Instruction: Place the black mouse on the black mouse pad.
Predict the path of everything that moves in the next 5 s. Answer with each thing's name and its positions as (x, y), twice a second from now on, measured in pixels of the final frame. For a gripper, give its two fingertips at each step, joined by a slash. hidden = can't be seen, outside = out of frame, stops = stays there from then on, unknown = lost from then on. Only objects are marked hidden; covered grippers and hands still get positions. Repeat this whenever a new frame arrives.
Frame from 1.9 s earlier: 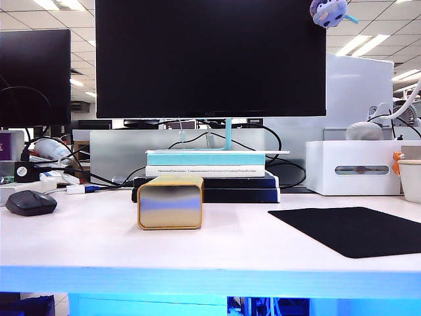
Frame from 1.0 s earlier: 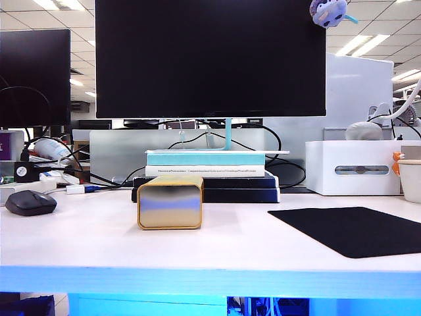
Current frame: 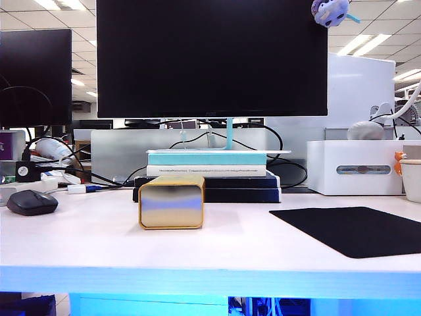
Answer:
robot's left gripper: outside (28, 102)/(31, 101) (21, 157)/(73, 140) outside/(49, 168) (5, 194)/(55, 176) (10, 197)/(59, 181) outside/(52, 195) outside/(52, 200) (0, 213)/(53, 200) outside/(50, 200) (8, 214)/(57, 197)

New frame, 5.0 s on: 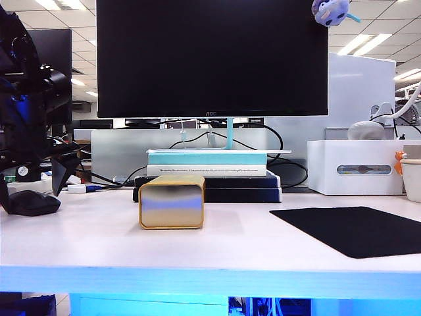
black computer mouse: (32, 203) (30, 203) (40, 203) (59, 179) (117, 117) (193, 83) (269, 108) (326, 159) (358, 180) (360, 199) (361, 214)
robot's left gripper: (8, 214)/(57, 197) (6, 215)/(49, 202) (9, 214)/(48, 202) (40, 191)/(79, 183) (100, 121)/(131, 114) (191, 89)/(219, 76) (268, 111)/(301, 97) (319, 168)/(359, 159) (344, 188)/(388, 180) (344, 196)/(387, 197) (336, 209)/(395, 213)

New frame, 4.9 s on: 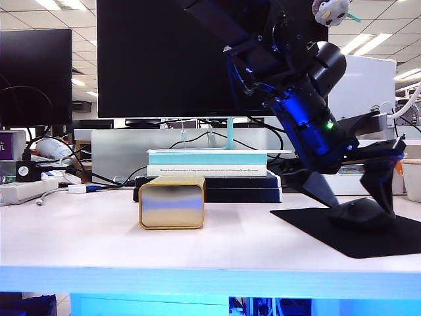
robot's left gripper: (337, 209)/(394, 214) (349, 140)/(351, 139) outside outside outside (57, 42)/(58, 38) (78, 93)/(80, 91) outside outside outside outside

